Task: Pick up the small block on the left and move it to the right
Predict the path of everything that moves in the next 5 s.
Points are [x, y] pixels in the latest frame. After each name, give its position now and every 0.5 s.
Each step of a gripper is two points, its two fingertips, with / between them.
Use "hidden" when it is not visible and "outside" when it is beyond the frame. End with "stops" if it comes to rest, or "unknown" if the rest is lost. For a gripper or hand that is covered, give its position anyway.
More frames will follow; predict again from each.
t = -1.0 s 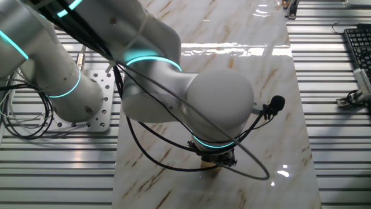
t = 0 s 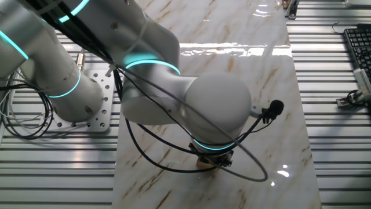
small wooden block: [208, 160] [208, 159] [208, 157] [211, 154] [213, 149] [214, 143] [213, 137] [211, 131] [208, 125] [206, 121] [206, 120]
gripper: [201, 153]/[219, 161] [202, 152]/[218, 162] [203, 151]/[219, 161] [208, 146]/[222, 159] [210, 140]/[223, 154] [213, 133]/[223, 149] [213, 127]/[221, 143] [211, 121]/[216, 137] [210, 115]/[212, 132] [209, 110]/[209, 127] [207, 109]/[207, 125]

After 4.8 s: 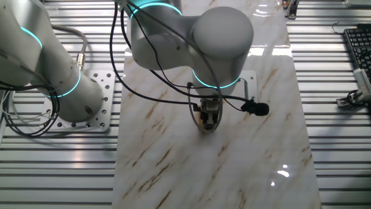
gripper: [208, 108]/[208, 125] [207, 109]/[207, 126] [208, 110]/[207, 126] [207, 109]/[206, 126] [206, 110]/[207, 126] [204, 112]/[207, 133] [204, 104]/[207, 133] [203, 100]/[206, 131] [202, 101]/[206, 131] [203, 108]/[207, 130] [203, 118]/[205, 124]

